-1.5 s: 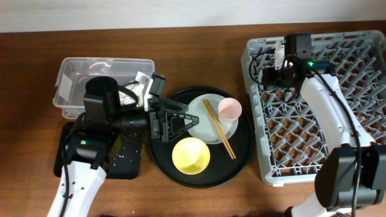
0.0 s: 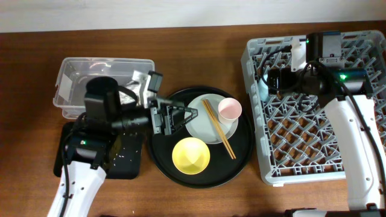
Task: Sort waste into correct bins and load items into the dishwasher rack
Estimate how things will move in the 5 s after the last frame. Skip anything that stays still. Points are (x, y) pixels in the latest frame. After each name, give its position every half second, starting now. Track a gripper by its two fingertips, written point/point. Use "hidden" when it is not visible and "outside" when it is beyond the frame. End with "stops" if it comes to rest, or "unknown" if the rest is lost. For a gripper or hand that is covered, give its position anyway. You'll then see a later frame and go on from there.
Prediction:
pink cup: (229, 111) (229, 111) (229, 111) (230, 114) (225, 102) (199, 107) (204, 123) (217, 138) (220, 139) (227, 143) (229, 143)
robot's left gripper: (183, 107)/(196, 113) (205, 110)/(217, 110) (216, 106)/(226, 107) (221, 114)/(223, 114) (215, 95)/(216, 95) (188, 106)/(188, 106) (197, 118)/(197, 118) (211, 128)/(211, 128) (212, 129)/(212, 129) (220, 132)/(220, 132) (216, 138)/(216, 138)
robot's right gripper: (268, 82)/(300, 79) (268, 82)/(300, 79) (268, 82)/(300, 79) (268, 82)/(300, 79) (268, 82)/(300, 79) (263, 94)/(293, 91) (241, 137)/(254, 119) (240, 158)/(243, 136) (235, 159)/(229, 139) (233, 155)/(228, 141) (231, 155)/(228, 143)

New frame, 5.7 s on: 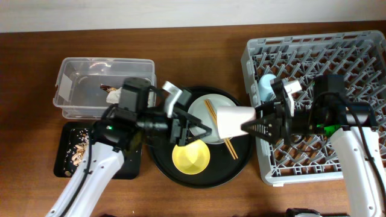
pink cup: (236, 122) (278, 108) (277, 112) (276, 116) hidden hidden (274, 110) stops
robot's left gripper: (202, 123)/(211, 132) (180, 111)/(199, 118) (179, 111)/(198, 117) (178, 111)/(198, 117) (172, 102)/(191, 106) (108, 85)/(126, 78) stops
robot's right gripper: (243, 125)/(244, 116) (281, 108)/(297, 109) (279, 106)/(295, 107) (272, 106)/(298, 109) (249, 113)/(277, 109) (219, 130)/(220, 129) (215, 128)/(220, 125) (221, 126)/(226, 123) (222, 132)/(227, 129) (220, 134)/(228, 130) (218, 130)/(227, 125)

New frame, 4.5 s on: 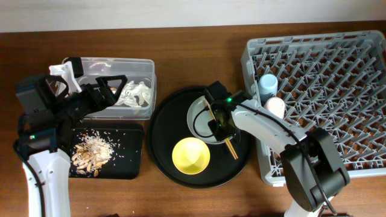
wooden chopstick: (222, 129) (222, 129) (224, 124) (229, 114) (234, 104) (254, 97) (281, 93) (287, 90) (283, 88) stops
wooden chopstick: (220, 130) (219, 130) (219, 130) (219, 130) (219, 130) (219, 130) (219, 130) (219, 130) (219, 129) (225, 118) (231, 107)
robot's right gripper: (220, 134)/(228, 130) (219, 129)/(228, 125) (222, 129)/(231, 125) (224, 135)/(232, 131) (225, 117)/(225, 117) (288, 84)/(288, 84) (297, 84)/(302, 83) (268, 92)/(281, 93) (215, 120)/(226, 118) (211, 130)/(222, 125) (222, 132)/(223, 132)

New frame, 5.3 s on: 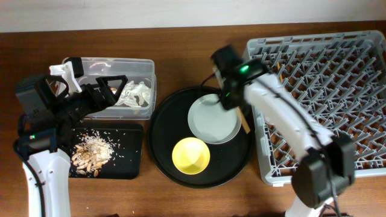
wooden chopstick: (234, 101) (308, 74) (291, 88) stops
yellow bowl: (191, 156) (191, 156) (191, 156) (191, 156) (191, 156) (191, 156) (191, 156) (191, 156) (193, 157) (196, 160) (200, 162)
robot's right gripper: (237, 96)/(237, 96) (304, 76)/(305, 76) (292, 81)/(301, 79) (251, 98)/(264, 102) (192, 140)/(205, 133) (175, 164)/(203, 143) (177, 163)/(182, 159) (181, 168)/(187, 164) (174, 168)/(181, 163) (182, 174)/(188, 169) (186, 174)/(187, 173)

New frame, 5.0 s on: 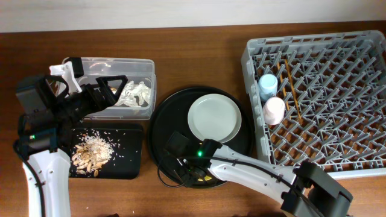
yellow bowl: (200, 162) (207, 147) (253, 74) (300, 53) (297, 63) (302, 68) hidden hidden hidden (305, 75) (305, 75)
pale grey plate: (214, 119) (216, 122) (218, 125) (218, 125) (218, 125) (218, 125) (218, 125) (218, 125) (218, 125) (217, 126) (218, 129)
robot's right gripper: (186, 174)/(187, 173) (180, 170)/(180, 170) (268, 67)/(268, 67) (301, 55)/(301, 55) (303, 61)/(303, 61) (334, 67)/(329, 77) (302, 62)/(325, 69) (217, 115)/(238, 107) (197, 140)/(207, 135) (192, 145)/(199, 141) (197, 142)/(198, 142)

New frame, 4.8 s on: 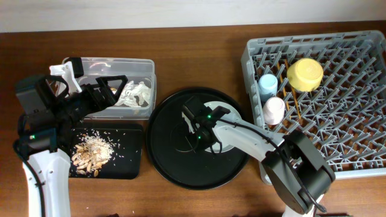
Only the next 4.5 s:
pale grey plate: (217, 127) (220, 133) (247, 92) (276, 96) (299, 100) (300, 104) stops
robot's right gripper: (195, 145)/(199, 144) (196, 144)/(196, 144) (243, 100)/(243, 100) (300, 82)/(300, 82) (307, 81)/(311, 87) (313, 67)/(326, 73) (234, 88)/(264, 79) (229, 91)/(259, 81) (275, 119)/(317, 98) (297, 150)/(343, 135)

